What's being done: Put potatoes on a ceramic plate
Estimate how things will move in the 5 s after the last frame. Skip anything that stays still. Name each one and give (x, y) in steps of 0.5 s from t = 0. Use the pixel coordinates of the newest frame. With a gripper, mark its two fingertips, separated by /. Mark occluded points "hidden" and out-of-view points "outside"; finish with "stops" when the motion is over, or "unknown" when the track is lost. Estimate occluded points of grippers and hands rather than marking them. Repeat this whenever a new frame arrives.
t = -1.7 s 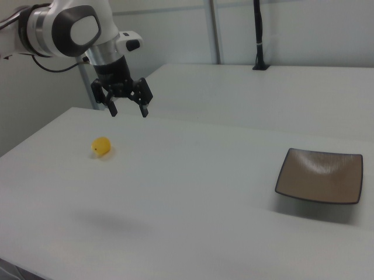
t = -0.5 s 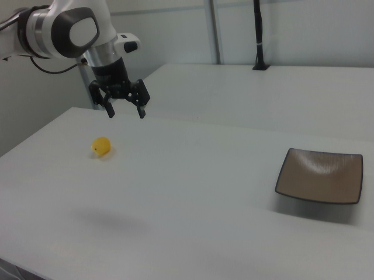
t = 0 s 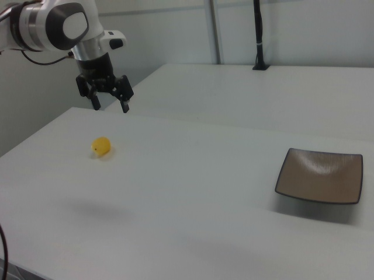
yellow potato: (101, 146) (101, 146) (101, 146) (101, 146) (101, 146) (101, 146) (101, 145) (100, 139) (105, 116) (111, 89) (170, 97)
gripper: (126, 112)/(100, 110) (115, 105)/(91, 102) (97, 116)/(74, 114) (98, 125)/(77, 126) (106, 136)/(86, 137) (108, 141)/(88, 144) (112, 146)/(93, 149) (109, 144)/(96, 146) (115, 109)/(101, 109) (122, 94)/(108, 92) (162, 97)/(143, 96)

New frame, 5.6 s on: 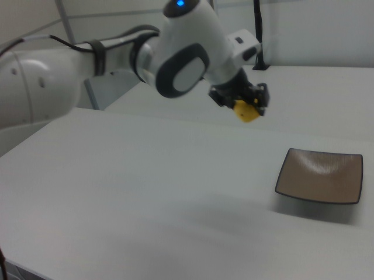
yellow potato: (248, 109) (272, 132) (297, 156) (312, 171) (310, 172) stops
gripper: (263, 113)/(242, 112) (313, 142)/(292, 142) (327, 167)/(307, 167) (329, 172)/(303, 172) (330, 154)/(300, 155) (280, 122)/(247, 122) (197, 110)/(167, 100) (146, 105)/(121, 94) (130, 112)/(106, 104) (142, 115)/(117, 111) (152, 116)/(125, 113)

